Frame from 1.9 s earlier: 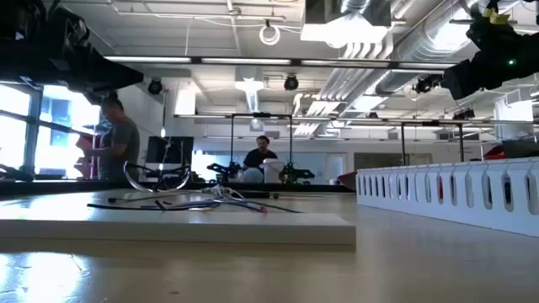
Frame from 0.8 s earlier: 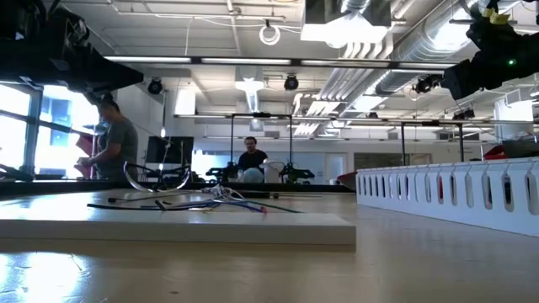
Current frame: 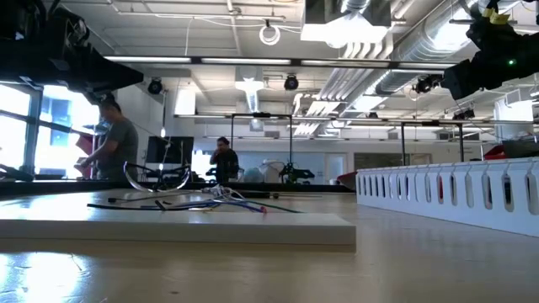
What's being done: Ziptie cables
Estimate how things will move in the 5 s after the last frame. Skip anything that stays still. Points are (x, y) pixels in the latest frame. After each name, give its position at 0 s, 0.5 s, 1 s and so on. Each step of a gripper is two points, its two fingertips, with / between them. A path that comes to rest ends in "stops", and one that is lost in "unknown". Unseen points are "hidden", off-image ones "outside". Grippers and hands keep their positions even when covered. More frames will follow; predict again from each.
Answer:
white slotted cable duct: (455, 194) (455, 194) (455, 194) (455, 194) (442, 182) (425, 166) (409, 150) (330, 154) (333, 169) (335, 184) (335, 184)
robot's left gripper: (143, 78)/(143, 78) (143, 78)/(143, 78) (144, 64)/(144, 64) (144, 65)/(144, 65) (143, 73)/(143, 73) (142, 76)/(142, 76) (142, 74)/(142, 74) (142, 74)/(142, 74) (142, 73)/(142, 73) (141, 73)/(141, 73) (122, 44)/(122, 44)
robot's right gripper: (442, 84)/(442, 84) (419, 54)/(419, 54) (421, 22)/(421, 22) (406, 95)/(402, 108) (426, 168)/(436, 178) (456, 219)/(461, 220) (332, 144)/(332, 144) (275, 143)/(275, 143) (282, 187)/(283, 186) (267, 139)/(272, 139) (270, 179)/(265, 179)

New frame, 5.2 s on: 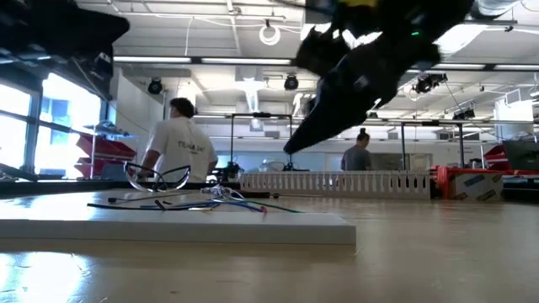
flat white duct cover: (164, 228) (164, 228) (164, 228) (164, 228) (164, 228) (166, 225) (174, 223) (187, 222) (184, 229) (189, 229) (216, 222)
bundle of multicoloured wires: (212, 201) (212, 201) (212, 201) (212, 201) (212, 201) (212, 201) (213, 200) (216, 199) (215, 201) (215, 201) (227, 199)
robot's left gripper: (133, 22)/(133, 22) outside (111, 114)/(64, 81) (20, 132)/outside (24, 194)/outside (30, 246)/outside (51, 242)/outside (90, 208)/(79, 209) (35, 160)/outside outside (129, 199)/(106, 216)
robot's right gripper: (288, 145)/(286, 147) (325, 119)/(322, 123) (329, 113)/(325, 116) (320, 99)/(318, 104) (313, 104)/(313, 109) (313, 104)/(313, 109) (316, 83)/(313, 90) (307, 30)/(298, 42) (305, 22)/(297, 36) (214, 54)/(205, 86) (154, 186)/(165, 179)

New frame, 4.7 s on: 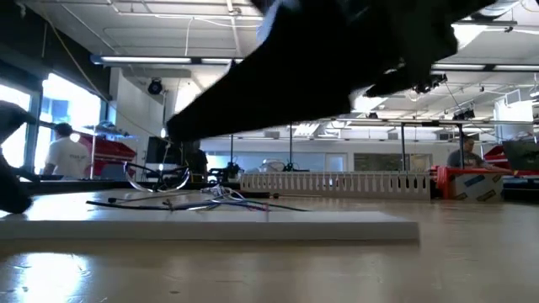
flat white duct cover: (202, 226) (226, 219) (231, 219) (236, 219) (237, 219) (235, 218) (233, 217) (231, 215) (258, 173) (329, 134) (430, 146)
bundle of multicoloured wires: (216, 200) (234, 199) (236, 199) (244, 199) (246, 199) (245, 198) (244, 198) (243, 198) (245, 191) (245, 194) (244, 205)
robot's left gripper: (36, 228)/outside (137, 120)/(111, 114) (92, 15)/outside (92, 14)/outside outside outside outside outside outside outside outside
robot's right gripper: (164, 144)/(168, 145) (156, 187)/(174, 180) (189, 268)/(206, 243) (226, 223)/(222, 205) (148, 195)/(163, 187) (158, 236)/(172, 215) (159, 294)/(167, 276) (163, 219)/(176, 212) (171, 194)/(186, 192) (241, 98)/(253, 105) (394, 162)/(403, 163)

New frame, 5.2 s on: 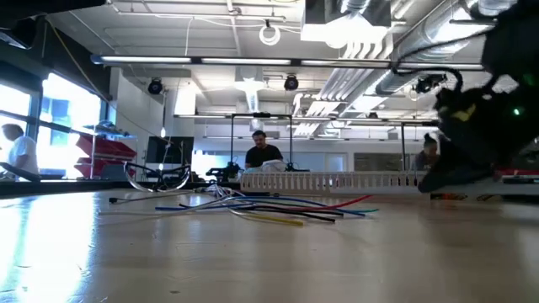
flat white duct cover: (446, 179) (446, 202) stops
bundle of multicoloured wires: (244, 205) (244, 205) (244, 205) (244, 205) (244, 205) (243, 203) (240, 192) (222, 156) (217, 141) (223, 138) (231, 136)
robot's left gripper: outside outside (182, 53)/(189, 35) (208, 142)/(227, 138) (204, 189)/(228, 183) (199, 201)/(213, 201) (232, 141)/(233, 141) outside outside outside outside
robot's right gripper: (423, 192)/(435, 193) (426, 201)/(448, 202) (362, 103)/(376, 108) (372, 113)/(382, 120) (378, 133)/(386, 136) (376, 128)/(385, 133) (361, 102)/(372, 112) outside outside outside outside

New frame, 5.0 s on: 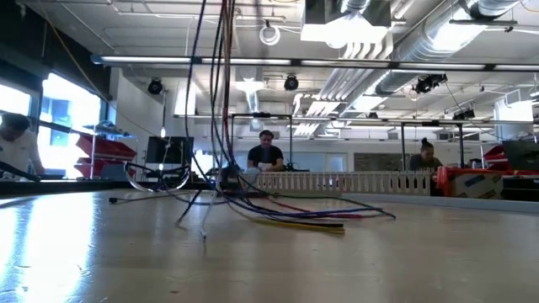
bundle of multicoloured wires: (231, 136) (245, 135) (256, 131) (250, 127) (238, 90) (201, 54) (185, 38) (185, 54) (190, 89) (198, 128) (208, 174)
robot's left gripper: outside outside outside (273, 18)/(298, 15) (264, 48)/(286, 52) (251, 46)/(258, 51) (207, 3)/(207, 3) outside (185, 135)/(185, 135) (53, 160)/(53, 160) (74, 210)/(74, 210)
robot's right gripper: outside outside outside outside outside outside outside outside outside (323, 58)/(323, 58) (362, 129)/(362, 129)

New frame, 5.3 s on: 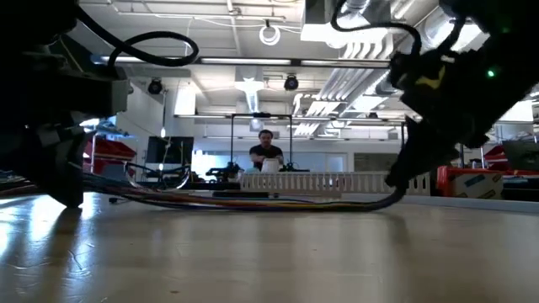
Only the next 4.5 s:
bundle of multicoloured wires: (215, 202) (229, 204) stops
thin zip tie: (150, 197) (150, 197) (150, 197) (150, 197) (162, 196) (174, 194) (175, 194) (175, 194) (175, 194) (185, 195)
robot's left gripper: (74, 210)/(73, 211) (28, 160)/(16, 169) (123, 115)/(124, 115) (154, 179)/(159, 178) (161, 203)/(165, 204) (191, 193)/(193, 190) (183, 131)/(184, 127) (142, 82)/(142, 75) (143, 90)/(143, 83) (143, 91)/(144, 84)
robot's right gripper: (390, 187)/(390, 187) (416, 200)/(418, 199) (387, 78)/(383, 91) (367, 56)/(367, 70) (365, 55)/(366, 69) (355, 47)/(353, 65) (227, 142)/(245, 151) (181, 181)/(203, 184) (187, 198)/(201, 199) (197, 218)/(202, 217)

